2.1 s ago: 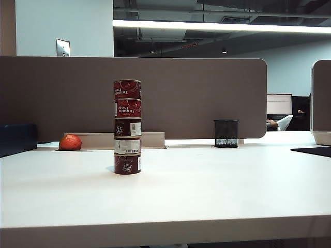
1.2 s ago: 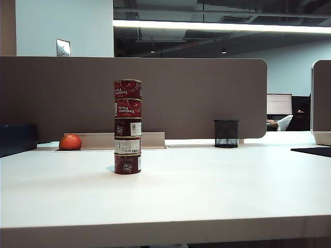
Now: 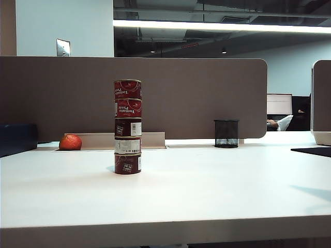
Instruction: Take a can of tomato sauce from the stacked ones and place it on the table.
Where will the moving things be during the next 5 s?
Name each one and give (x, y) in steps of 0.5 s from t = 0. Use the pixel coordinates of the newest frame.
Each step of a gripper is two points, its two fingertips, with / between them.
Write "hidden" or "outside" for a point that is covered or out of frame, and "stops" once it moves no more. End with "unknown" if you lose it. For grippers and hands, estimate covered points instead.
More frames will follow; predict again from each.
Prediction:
red tomato paste can: (128, 89) (128, 89) (128, 89) (128, 89) (128, 89) (128, 89) (128, 89) (129, 89) (130, 88) (130, 81) (128, 69)
robot's right gripper: outside outside outside/(170, 23) (115, 46)/(147, 68) (108, 69)/(142, 86) (109, 84)/(142, 98) (108, 83)/(142, 97) (113, 85)/(142, 97) (117, 87)/(138, 95) (117, 86)/(138, 94) (117, 67)/(137, 75)

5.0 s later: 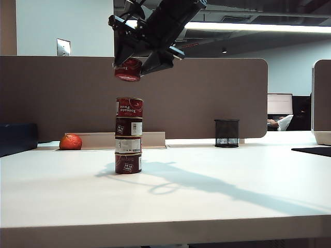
red tomato paste can: (128, 69) (174, 61) (188, 66) (212, 59) (237, 75) (244, 121) (247, 147) (244, 161) (244, 165) stops
robot's right gripper: (117, 67)/(137, 75) (163, 59)/(182, 65) (176, 66)/(196, 71) (201, 59)/(222, 63) (222, 76)/(244, 80) (229, 119)/(252, 123) (234, 153)/(258, 156) (230, 161)/(253, 164) (222, 160)/(258, 165) (223, 107)/(258, 113) (281, 47)/(281, 47)

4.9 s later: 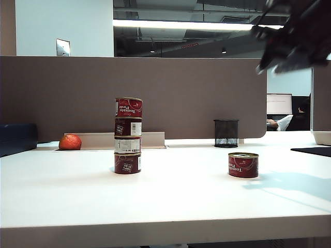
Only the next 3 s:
robot's right gripper: (260, 67)/(275, 69) (307, 28)/(308, 28) outside outside outside stops

